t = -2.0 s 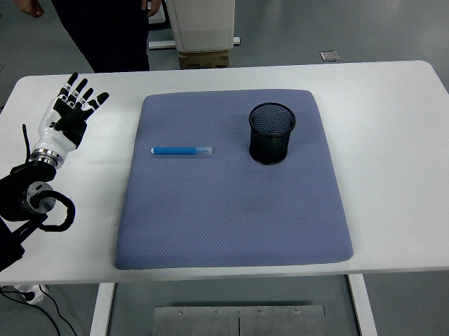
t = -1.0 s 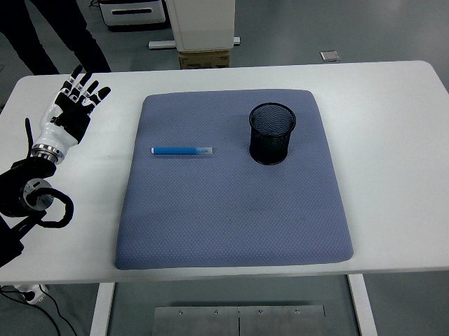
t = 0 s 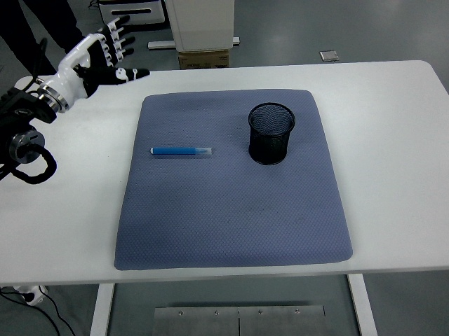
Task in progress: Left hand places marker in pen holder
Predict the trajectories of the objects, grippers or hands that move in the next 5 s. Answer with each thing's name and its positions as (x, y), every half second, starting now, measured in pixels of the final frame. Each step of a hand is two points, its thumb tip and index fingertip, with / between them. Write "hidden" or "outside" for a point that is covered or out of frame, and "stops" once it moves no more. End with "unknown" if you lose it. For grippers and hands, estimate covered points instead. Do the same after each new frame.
blue marker: (182, 150) (182, 150) (182, 150) (182, 150) (182, 150) (181, 152) (180, 155) (180, 157) (180, 154) (181, 156) (180, 160)
black and white robot hand: (149, 72)/(128, 18) (183, 159)/(202, 104) (173, 175)/(203, 127) (180, 171)/(214, 128) (177, 172)/(213, 133) (177, 168)/(204, 145) (181, 165)/(200, 154) (182, 164)/(196, 157) (182, 164)/(195, 155) (184, 164)/(199, 156) (183, 166)/(198, 160)

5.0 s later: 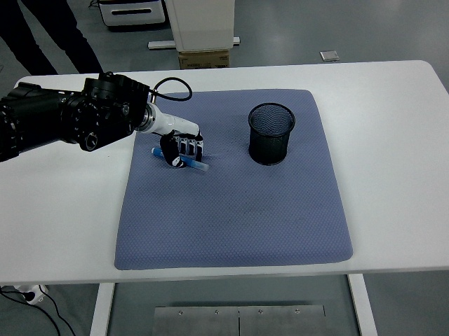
blue marker: (180, 160) (183, 156) (191, 142) (198, 135) (209, 121) (233, 107) (269, 106) (290, 103) (294, 101) (303, 98) (305, 101)
black and white robot hand: (183, 166)/(199, 160) (183, 162)/(197, 158) (188, 149)/(201, 146) (194, 142)/(207, 140) (204, 129)/(219, 125) (226, 114)/(242, 110) (259, 113)/(278, 107) (280, 109)/(299, 101) (285, 108)/(303, 98) (294, 106)/(311, 94) (298, 108)/(316, 92)

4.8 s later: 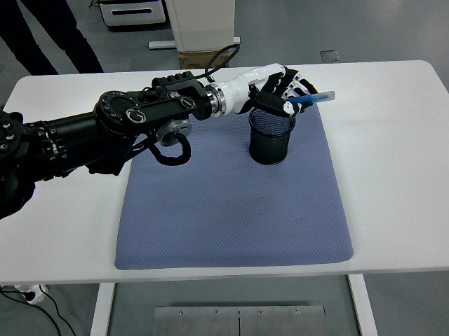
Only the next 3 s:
blue marker: (308, 99) (300, 105) (286, 119) (272, 133) stops
black and white robot hand: (298, 108)/(316, 94) (297, 108)/(315, 88) (306, 92)/(314, 56) (274, 69)/(262, 19) (175, 71)/(150, 33) (118, 87)/(87, 61) (98, 104)/(68, 81)

